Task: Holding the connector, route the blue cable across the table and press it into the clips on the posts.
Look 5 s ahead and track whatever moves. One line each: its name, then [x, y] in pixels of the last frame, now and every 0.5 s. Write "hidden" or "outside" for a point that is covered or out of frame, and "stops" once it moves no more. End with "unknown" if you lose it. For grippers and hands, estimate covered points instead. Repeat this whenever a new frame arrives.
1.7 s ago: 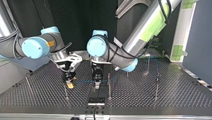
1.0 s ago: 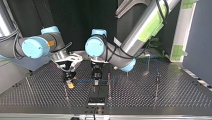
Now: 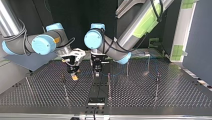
blue cable with connector: [125, 67] [124, 67] [123, 66] [122, 65] [122, 65] [122, 65] [122, 65] [121, 66] [120, 66] stops
robot's left gripper: [97, 75] [99, 70] [98, 62] [100, 56] [100, 55] [100, 62] [101, 65] [101, 68] [100, 64] [94, 58] [87, 52]
robot's right gripper: [77, 75] [77, 70] [77, 64] [78, 58] [77, 57] [76, 59] [74, 59] [70, 63] [69, 63] [66, 64] [64, 63]

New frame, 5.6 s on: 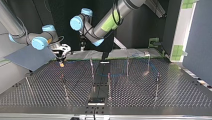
blue cable with connector: [118, 66] [118, 66] [118, 66] [118, 66] [118, 66] [118, 66] [116, 66] [114, 66] [113, 66] [112, 67] [111, 67]
robot's left gripper: [83, 49] [81, 53] [80, 59] [79, 62] [79, 61] [79, 62] [77, 64] [70, 64] [73, 62] [79, 71] [76, 75]
robot's right gripper: [64, 63] [64, 63] [64, 63] [64, 63] [64, 63] [65, 63] [61, 68] [55, 72] [52, 73] [49, 75] [47, 77]

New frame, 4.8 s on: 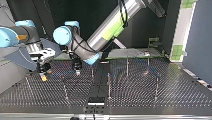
robot's left gripper: [78, 74] [73, 78] [70, 81] [74, 82] [73, 78] [73, 73] [75, 74] [76, 73] [78, 62] [84, 58] [92, 55]

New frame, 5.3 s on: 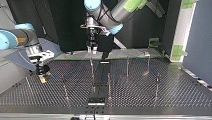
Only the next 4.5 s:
robot's left gripper: [92, 53] [100, 54] [109, 56] [117, 55] [119, 48] [121, 41] stops

